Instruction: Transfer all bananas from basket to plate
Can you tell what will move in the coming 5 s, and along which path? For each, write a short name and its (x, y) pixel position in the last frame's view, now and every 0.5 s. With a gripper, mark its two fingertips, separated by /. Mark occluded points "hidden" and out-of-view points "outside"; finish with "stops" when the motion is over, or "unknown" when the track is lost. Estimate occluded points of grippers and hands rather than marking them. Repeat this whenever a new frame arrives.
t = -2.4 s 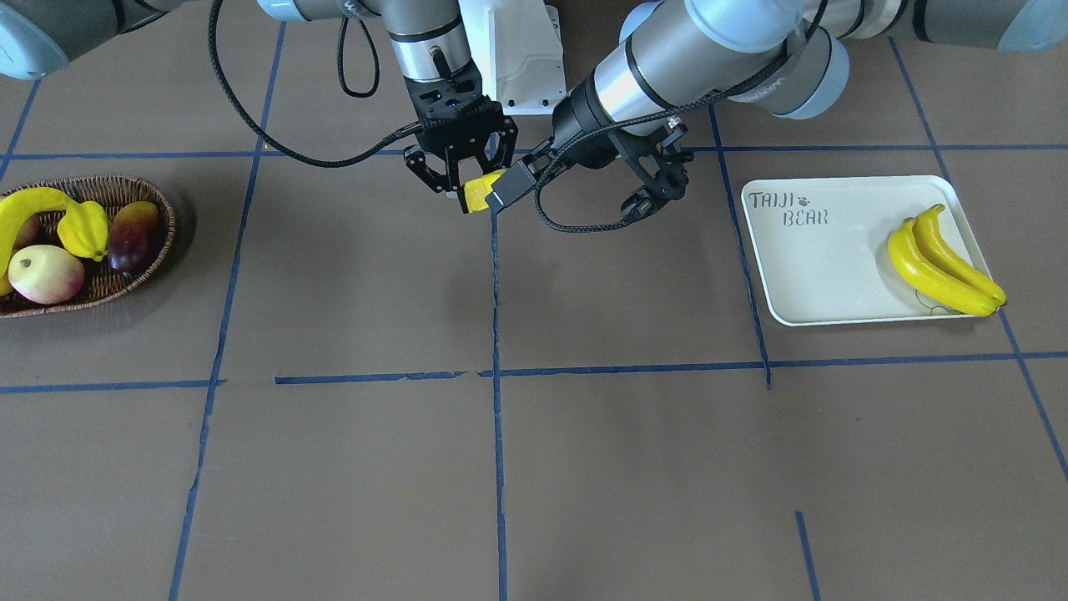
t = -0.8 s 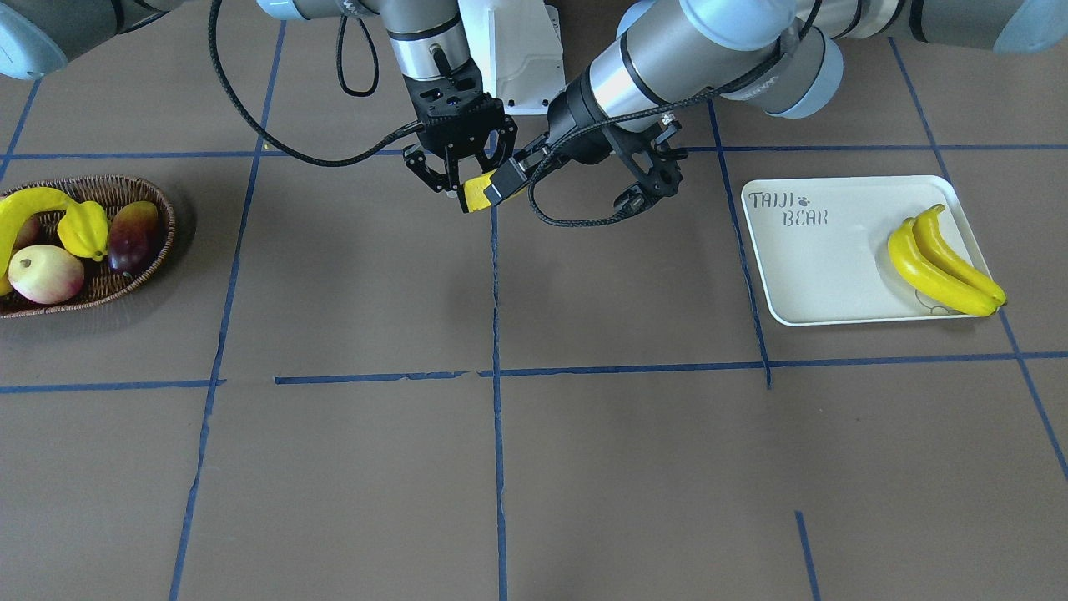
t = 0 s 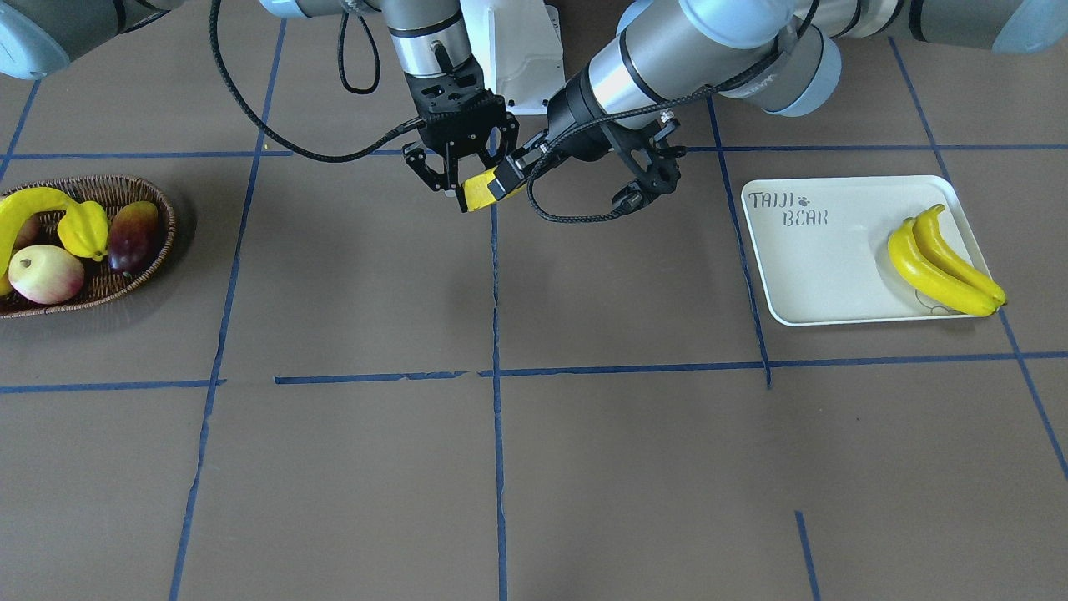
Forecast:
dark yellow banana: (482, 189) (533, 224) (584, 260) (661, 273) (768, 259) (874, 246) (884, 230) (884, 227) (874, 269) (869, 287) (869, 287)
robot's left gripper: (511, 183)/(494, 193) (515, 186)/(498, 196) (555, 229)/(539, 241) (717, 287)/(708, 304) (829, 272)/(822, 288) (903, 243)/(896, 256) (914, 223)/(906, 233) (917, 221)/(909, 233) (958, 232)/(942, 261) (955, 259)/(931, 281) (854, 260)/(815, 270)
robot's right gripper: (496, 198)/(466, 209) (511, 182)/(449, 204) (510, 177)/(446, 201) (483, 182)/(415, 205) (422, 207)/(348, 225) (379, 223)/(302, 239) (373, 225)/(296, 241) (372, 225)/(296, 241) (362, 228)/(284, 243) (299, 215)/(223, 230) (167, 173)/(88, 181)

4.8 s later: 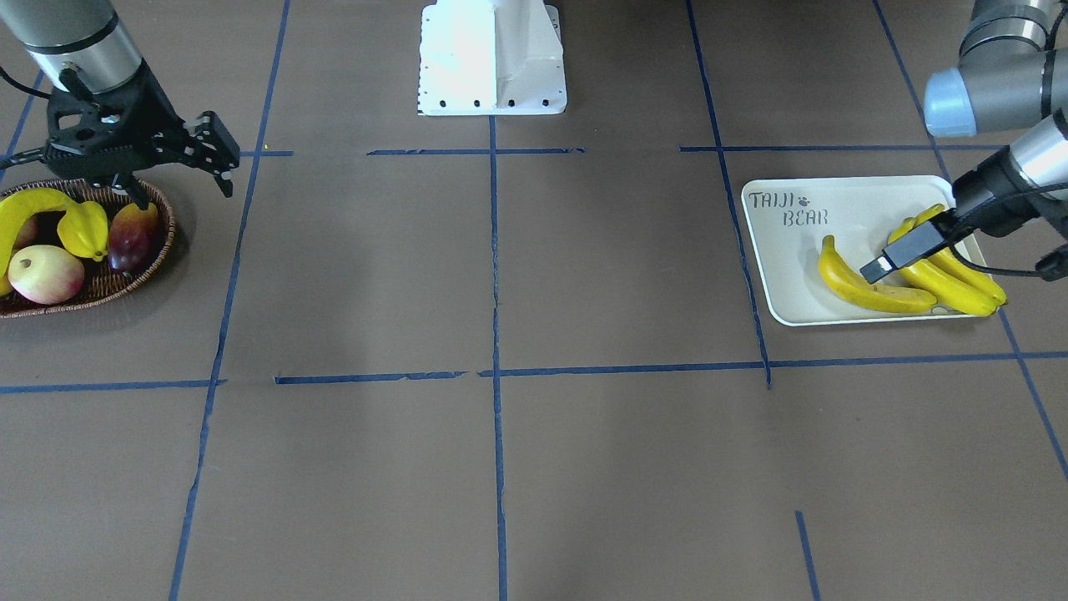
bright yellow banana: (17, 217) (17, 217) (17, 217) (17, 217) (17, 217) (17, 217) (37, 232) (60, 248) (82, 265) (177, 253) (281, 236)
robot's left gripper: (902, 263)/(868, 278) (826, 257)/(784, 264) (820, 255)/(777, 261) (817, 247)/(774, 251) (817, 244)/(773, 248) (817, 244)/(773, 248) (817, 245)/(773, 248) (816, 245)/(772, 249) (801, 245)/(756, 247) (766, 243)/(720, 244) (712, 230)/(661, 221)
robot's right gripper: (229, 194)/(153, 206) (114, 165)/(36, 171) (56, 189)/outside (28, 207)/outside (32, 214)/outside (46, 216)/outside (42, 215)/(14, 217) (37, 207)/(11, 210) (102, 232)/(76, 242) (162, 217)/(139, 231) (307, 201)/(285, 217)

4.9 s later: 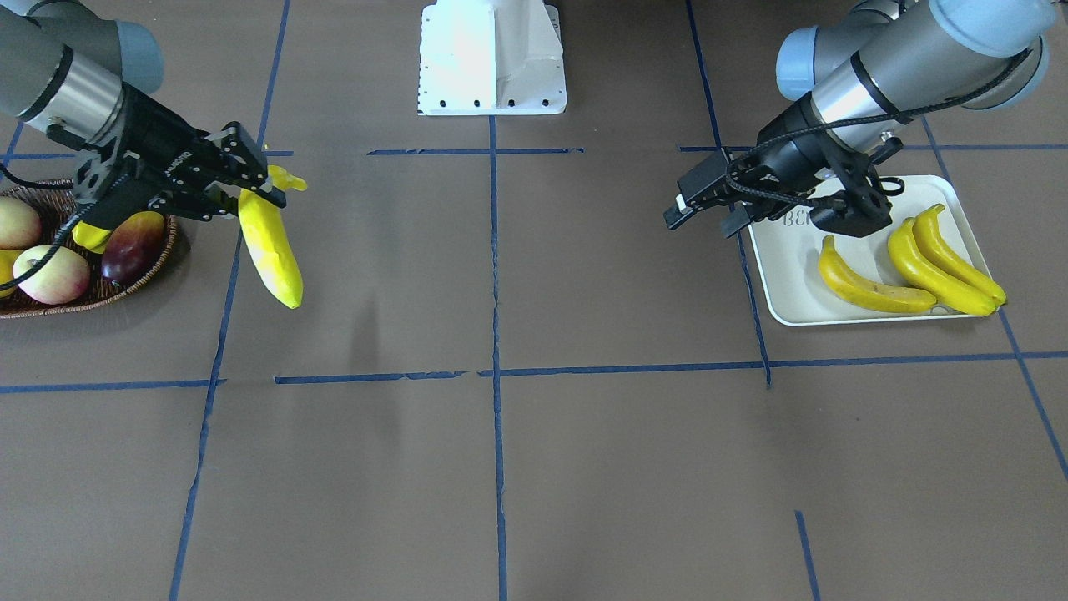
bright yellow banana: (269, 239) (349, 222) (429, 205) (510, 189) (519, 182) (520, 177) (560, 191) (665, 235) (762, 265) (848, 270) (826, 267)
robot's left gripper: (720, 233)/(670, 225) (664, 215)/(613, 210) (604, 197)/(554, 202) (559, 187)/(507, 192) (547, 186)/(495, 191) (522, 193)/(499, 195) (529, 194)/(507, 196) (623, 241)/(606, 248) (795, 293)/(787, 308) (861, 286)/(850, 300) (833, 279)/(815, 295)
robot's right gripper: (283, 204)/(261, 219) (420, 191)/(397, 206) (500, 168)/(477, 183) (530, 148)/(507, 164) (535, 143)/(512, 160) (537, 141)/(514, 158) (549, 120)/(496, 160) (506, 161)/(445, 191) (417, 227)/(349, 237) (346, 250)/(272, 258) (327, 252)/(252, 261)

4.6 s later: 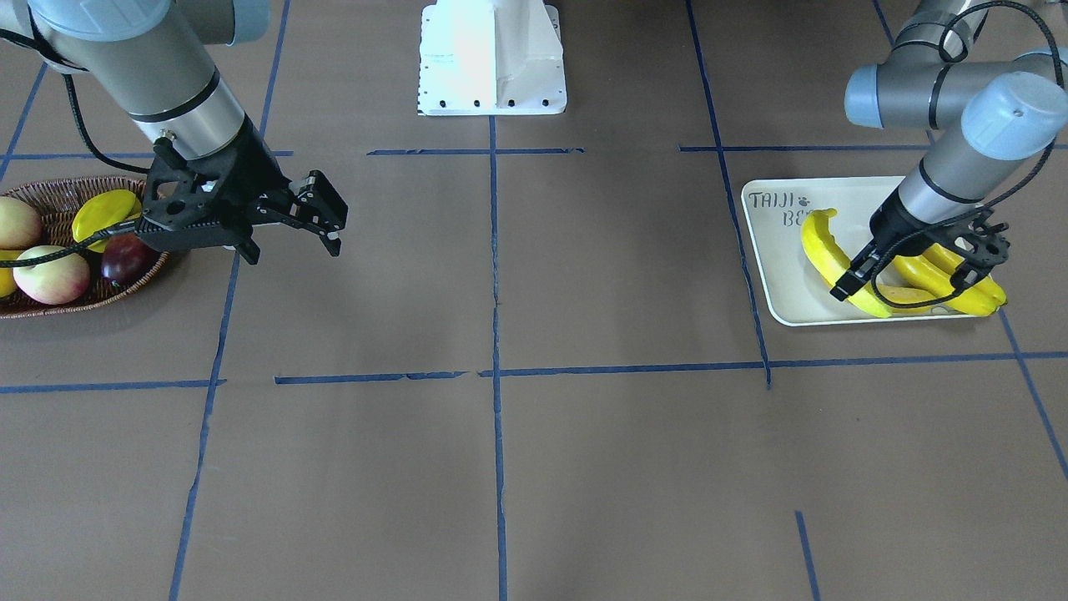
bright yellow banana: (836, 265) (822, 267) (808, 269) stops
robot's left gripper: (849, 283)/(836, 296) (837, 277)/(813, 297) (899, 261)/(852, 278) (1062, 249)/(997, 246) outside outside outside outside stops
robot's right gripper: (336, 250)/(262, 259) (324, 253)/(249, 262) (248, 272)/(168, 282) (67, 275)/outside outside outside stops

